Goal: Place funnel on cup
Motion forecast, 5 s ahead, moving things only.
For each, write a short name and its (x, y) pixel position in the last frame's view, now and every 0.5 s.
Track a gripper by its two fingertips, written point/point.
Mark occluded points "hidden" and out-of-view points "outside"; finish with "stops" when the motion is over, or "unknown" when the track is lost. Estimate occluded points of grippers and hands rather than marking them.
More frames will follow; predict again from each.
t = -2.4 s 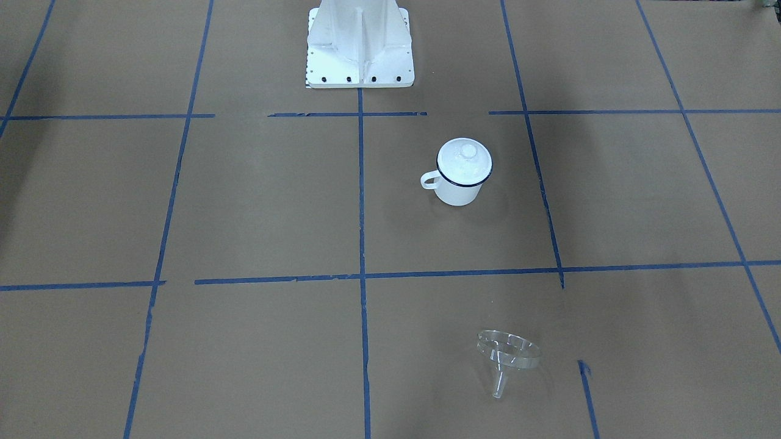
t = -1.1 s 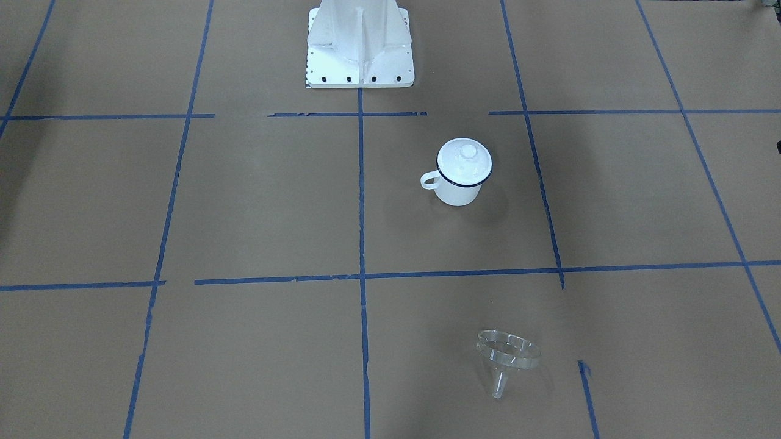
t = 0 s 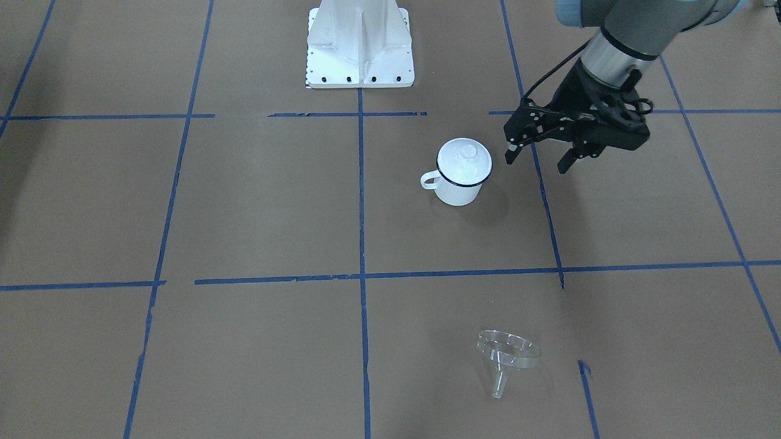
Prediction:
white round lid with knob: (465, 160) (465, 160) (465, 160) (465, 160) (465, 160) (465, 160) (486, 147) (508, 135) (531, 133) (525, 155) (515, 171)
robot's left gripper: (561, 171)/(512, 161) (514, 159)/(468, 160) (499, 159)/(457, 161) (491, 157)/(452, 159) (488, 155)/(451, 158) (480, 158)/(459, 159) (480, 152)/(464, 153) (526, 128)/(508, 127) (552, 131)/(535, 129) (530, 162)/(516, 161) (526, 169)/(511, 168)

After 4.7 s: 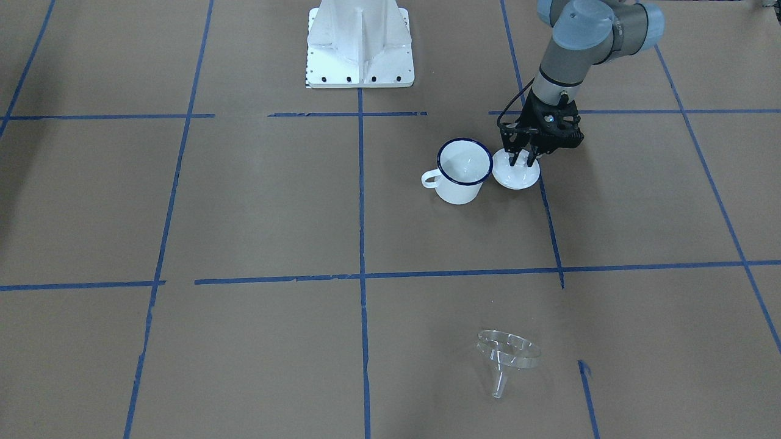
robot's left gripper: (528, 166)/(513, 166) (525, 169)/(511, 168) (532, 167)/(503, 165) (560, 175)/(517, 174) (529, 208)/(500, 215) (487, 286)/(477, 306) (489, 319)/(485, 343) (505, 336)/(504, 357) (514, 348)/(514, 366) (511, 359)/(511, 366) (514, 367)/(514, 368)

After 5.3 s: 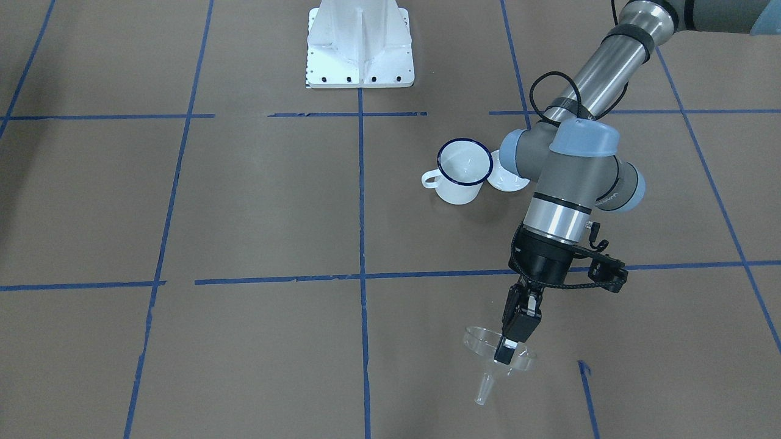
clear funnel: (495, 359) (494, 279) (493, 200) (489, 158) (480, 153) (472, 152) (466, 161) stops
robot's left gripper: (503, 360)/(503, 361) (450, 287)/(450, 288) (457, 192)/(455, 193) (468, 151)/(466, 152) (456, 149)/(454, 150) (449, 162)/(447, 162) (442, 167)/(440, 167) (446, 166)/(444, 167) (449, 166)/(435, 169) (492, 165)/(447, 167) (658, 198)/(606, 183)

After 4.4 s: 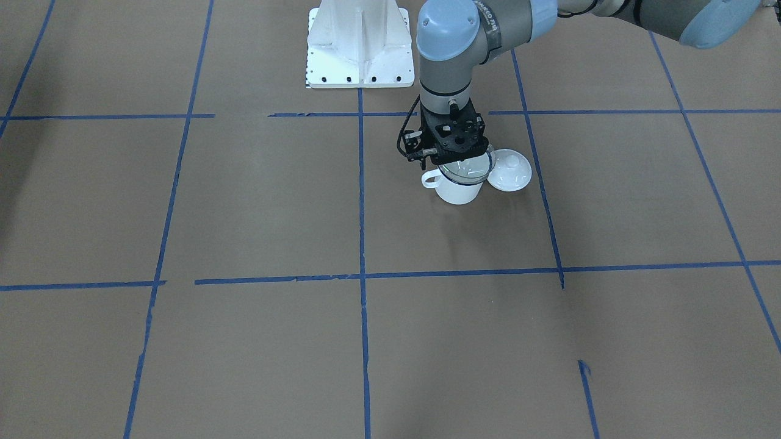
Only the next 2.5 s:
robot's left gripper: (480, 161)/(437, 166) (632, 196)/(580, 182) outside/(758, 168) outside outside outside

